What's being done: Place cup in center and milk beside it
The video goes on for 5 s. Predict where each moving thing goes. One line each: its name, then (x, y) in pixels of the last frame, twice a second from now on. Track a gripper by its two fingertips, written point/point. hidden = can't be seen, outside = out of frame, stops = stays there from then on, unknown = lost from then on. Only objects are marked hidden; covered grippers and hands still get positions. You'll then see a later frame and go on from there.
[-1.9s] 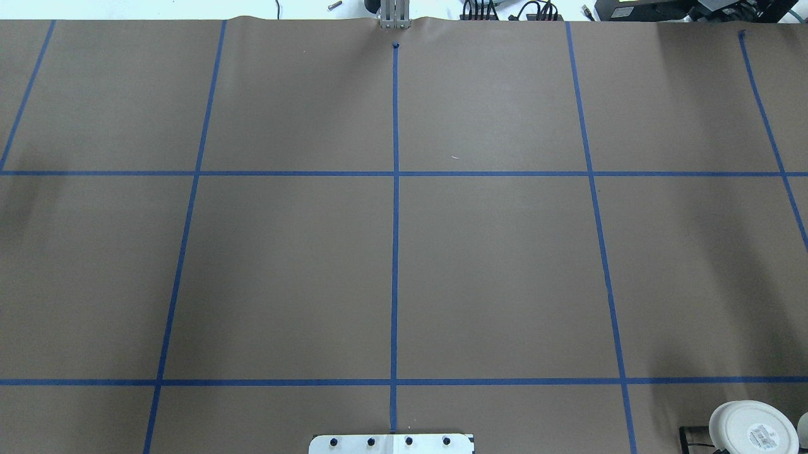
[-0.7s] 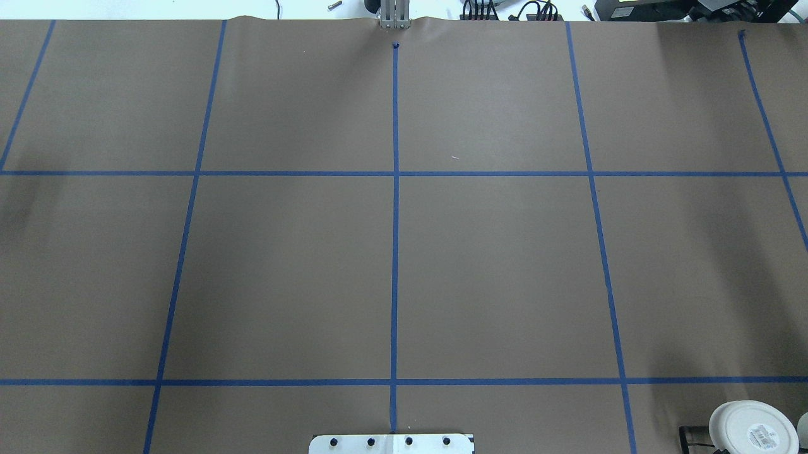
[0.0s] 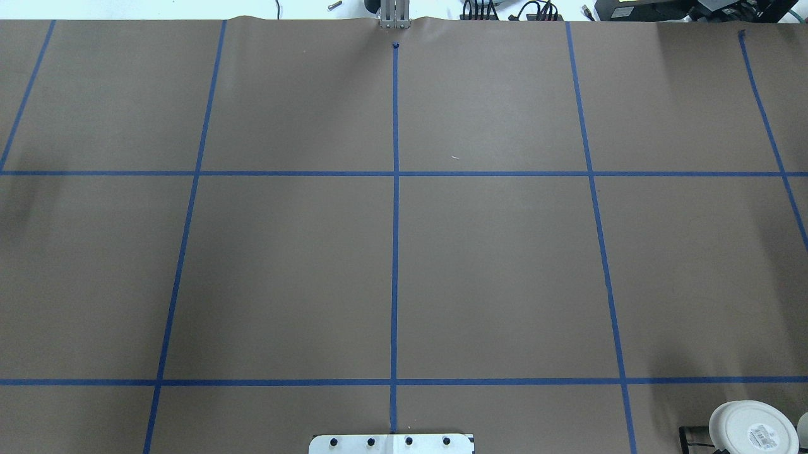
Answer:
white mug: hidden hidden hidden hidden (745, 168) (547, 175) (426, 170) (399, 172) stops
robot's right gripper: outside outside outside outside (792, 162)/(795, 162) (566, 181)/(568, 181) (449, 167)/(452, 167) (421, 168)/(424, 168) (421, 168)/(424, 169) (404, 147)/(442, 152) (506, 137)/(555, 148)

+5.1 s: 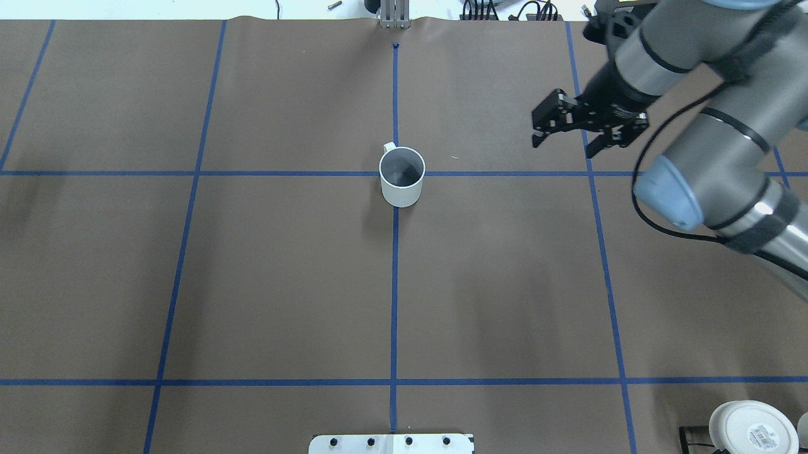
blue and white milk carton: hidden hidden hidden hidden hidden hidden (5, 163) (75, 138) (205, 126) (299, 133) (327, 139)
robot's left gripper: outside outside outside outside outside outside outside (9, 100)/(37, 98) (202, 100)/(228, 101) (278, 105)/(302, 106) (311, 116)/(334, 115)
robot's right gripper: (533, 144)/(583, 153) (636, 185)/(685, 186) (654, 195)/(703, 194) (687, 199)/(736, 196) (690, 199)/(739, 195) (690, 198)/(739, 195) (694, 196)/(744, 193) (715, 198)/(766, 197) (731, 201)/(782, 200) (740, 206)/(792, 205) (744, 209)/(796, 207)

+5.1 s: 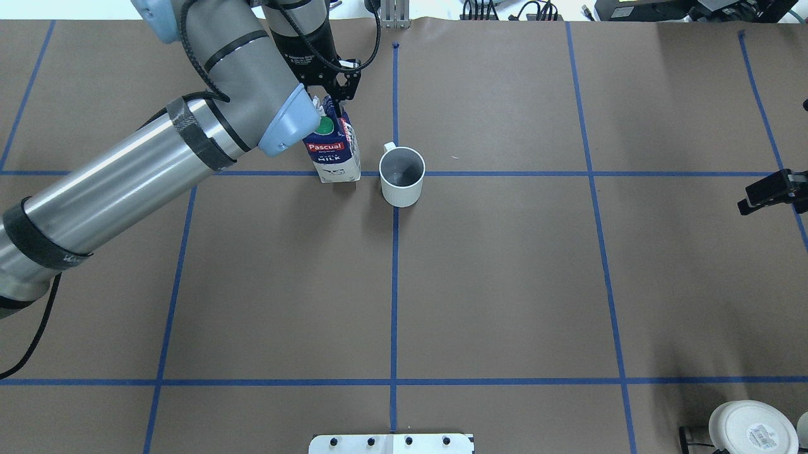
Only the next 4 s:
robot's left gripper: (313, 116)/(336, 115) (313, 111)/(350, 108) (300, 94)/(356, 86) (178, 131)/(241, 122) outside/(41, 187) outside outside outside outside
robot's right gripper: (744, 209)/(796, 207) (744, 209)/(796, 207) (744, 207)/(796, 205) (794, 176)/outside outside outside outside outside outside

